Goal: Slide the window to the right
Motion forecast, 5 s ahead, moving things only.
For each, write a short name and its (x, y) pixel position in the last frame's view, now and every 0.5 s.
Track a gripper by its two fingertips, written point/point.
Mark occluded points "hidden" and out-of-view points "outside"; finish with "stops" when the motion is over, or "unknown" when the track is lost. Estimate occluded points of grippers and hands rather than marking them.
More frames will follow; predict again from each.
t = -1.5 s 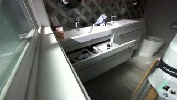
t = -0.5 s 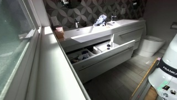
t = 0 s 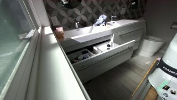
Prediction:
gripper: (136, 6)/(134, 9) (126, 2)/(127, 3) (122, 1)/(124, 1) (114, 0)/outside outside outside (51, 1)/(51, 1) (49, 3)/(49, 3) (43, 10)/(43, 10) (35, 16)/(35, 16) (34, 17)/(34, 17)

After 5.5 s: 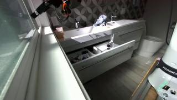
white-framed sliding window: (15, 43) (15, 43) (16, 43) (16, 43) (17, 42) (17, 42) (17, 42) (17, 42) (17, 39) (18, 34) (18, 31)
gripper: (33, 17)/(33, 17) (33, 17)/(33, 17) (34, 17)/(34, 17) (35, 16)/(35, 16) (35, 16)/(35, 16) (35, 15)/(35, 15) (35, 16)/(35, 16) (35, 16)/(35, 16) (36, 15)/(36, 16) (36, 15)/(36, 15) (41, 11)/(41, 11)

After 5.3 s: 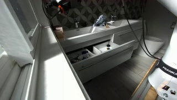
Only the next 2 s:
gripper: (45, 8)/(45, 8) (47, 10)/(47, 10) (50, 9)/(49, 9) (60, 9)/(55, 6) (73, 14)/(64, 11)

